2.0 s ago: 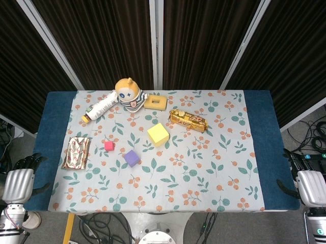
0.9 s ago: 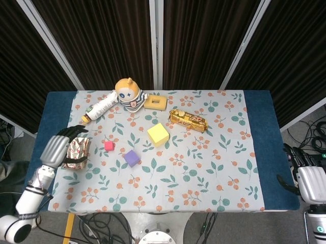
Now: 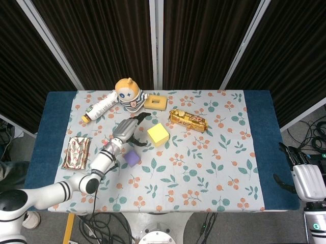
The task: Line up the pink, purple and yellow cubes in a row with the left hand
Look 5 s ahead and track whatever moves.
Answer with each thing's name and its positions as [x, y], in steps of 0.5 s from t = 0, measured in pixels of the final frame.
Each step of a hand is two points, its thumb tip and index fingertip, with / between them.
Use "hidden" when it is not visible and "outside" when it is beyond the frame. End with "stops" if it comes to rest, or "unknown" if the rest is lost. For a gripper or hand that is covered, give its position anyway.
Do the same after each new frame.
yellow cube: [158, 135] [158, 135] [158, 135] [162, 143] [163, 149] [158, 145] stops
left robot hand: [147, 144]/[151, 114] [159, 146]/[163, 117] [161, 144]/[164, 124] [163, 152]/[168, 135] [162, 158]/[171, 143] [156, 155]/[168, 140] [154, 153]/[169, 132] [138, 155]/[150, 133] [122, 167]/[135, 148] [123, 165]/[134, 149] [125, 163]/[134, 151]

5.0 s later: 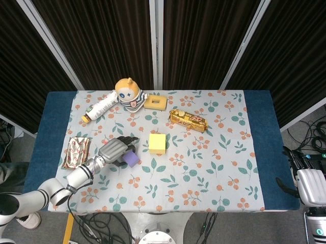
purple cube: [131, 158] [132, 151] [137, 143] [141, 143] [142, 144] [143, 144] [143, 144] [143, 144] [145, 144] stops
left robot hand: [125, 163]/[134, 151] [127, 157]/[133, 143] [133, 148]/[137, 135] [137, 148]/[140, 135] [139, 149]/[141, 136] [137, 149]/[140, 132] [131, 146]/[135, 123] [135, 145]/[139, 123] [139, 146]/[143, 123] [138, 145]/[142, 122] [132, 146]/[135, 123]
right robot hand: [276, 178]/[283, 146] [275, 177]/[282, 145] [278, 178]/[284, 146] [279, 177]/[286, 146] [279, 177]/[286, 146] [279, 177]/[287, 146] [279, 177]/[286, 145] [280, 177]/[287, 145] [281, 177]/[289, 146] [282, 177]/[290, 146] [280, 177]/[287, 145]

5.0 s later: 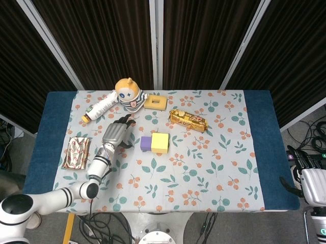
pink cube: hidden [109, 146] [109, 146] [116, 143] [127, 142] [134, 142] [134, 142] [134, 143] [134, 143] [135, 143] [137, 143]
left robot hand: [132, 146]/[135, 123] [111, 157]/[113, 139] [108, 151]/[110, 140] [115, 148]/[116, 137] [126, 147]/[128, 136] [132, 148]/[134, 137] [133, 148]/[136, 137] [133, 148]/[137, 134] [130, 147]/[134, 129] [130, 145]/[134, 124] [132, 144]/[137, 123]

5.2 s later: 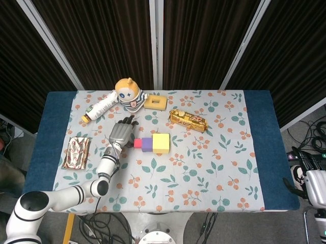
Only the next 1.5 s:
left robot hand: [133, 145]/[138, 124] [132, 145]/[135, 124] [105, 138]/[103, 114] [59, 161]/[52, 133]
right robot hand: [283, 178]/[292, 147] [284, 178]/[292, 147] [282, 177]/[290, 146] [276, 178]/[282, 147]

